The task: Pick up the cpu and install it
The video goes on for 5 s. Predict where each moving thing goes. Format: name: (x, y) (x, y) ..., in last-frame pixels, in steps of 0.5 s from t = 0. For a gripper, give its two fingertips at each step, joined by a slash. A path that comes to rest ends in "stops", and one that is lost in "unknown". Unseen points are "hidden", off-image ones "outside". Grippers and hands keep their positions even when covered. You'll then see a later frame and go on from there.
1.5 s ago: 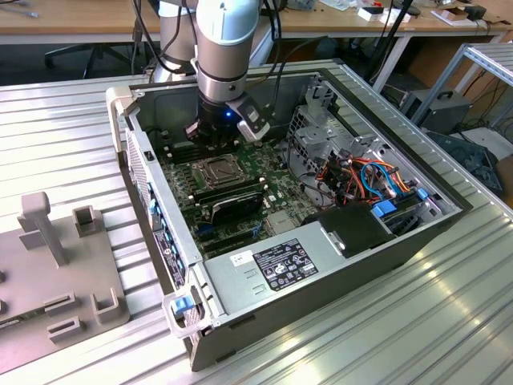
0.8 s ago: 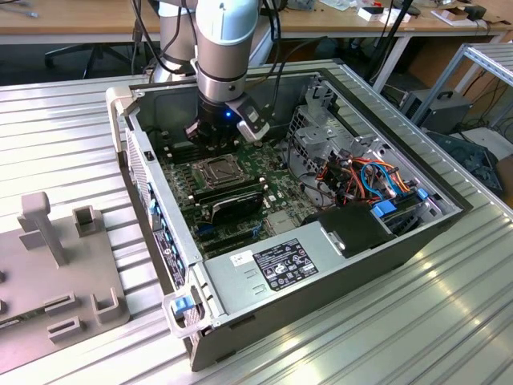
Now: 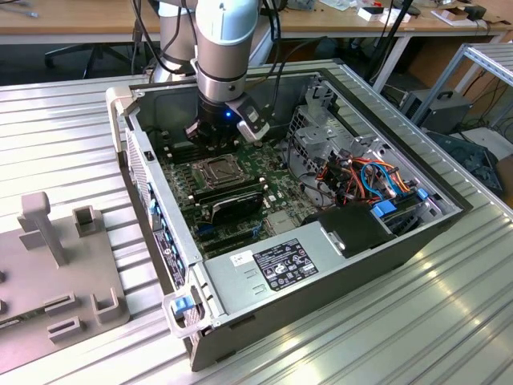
gripper: (216, 154)/(216, 154) (217, 153)/(216, 153) (217, 152)/(216, 152) (217, 148)/(217, 148) (218, 145)/(217, 145) (211, 147)/(210, 147) (210, 144)/(210, 144) (210, 143)/(209, 143) (209, 143)/(209, 143) (214, 147)/(214, 147) (215, 147)/(214, 147)

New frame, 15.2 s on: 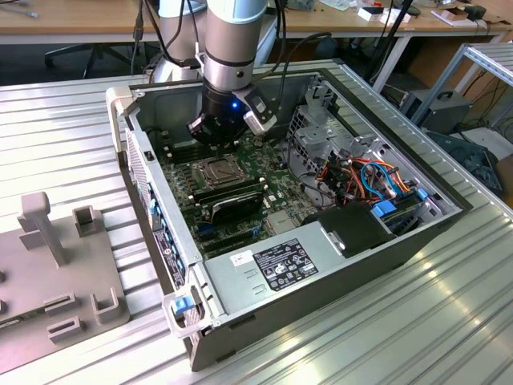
gripper: (219, 154)/(219, 154) (219, 153)/(219, 153) (220, 153)/(220, 153) (222, 156)/(222, 156) (225, 161)/(224, 161) stops

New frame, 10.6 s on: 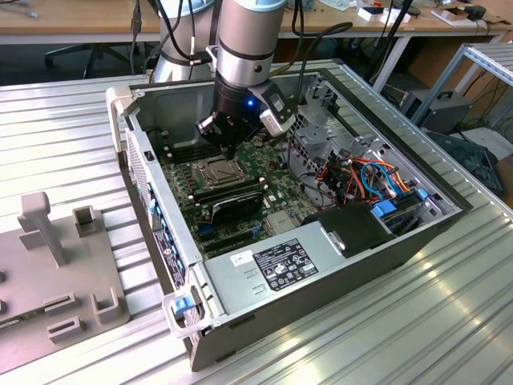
gripper: (229, 156)/(229, 156) (229, 156)/(229, 156) (230, 158)/(230, 158) (232, 161)/(231, 161) (234, 164)/(234, 164) (231, 167)/(230, 167) (231, 167)/(230, 167) (228, 168)/(227, 168) (226, 170)/(225, 170) (222, 172)/(222, 172) (220, 173)/(220, 173)

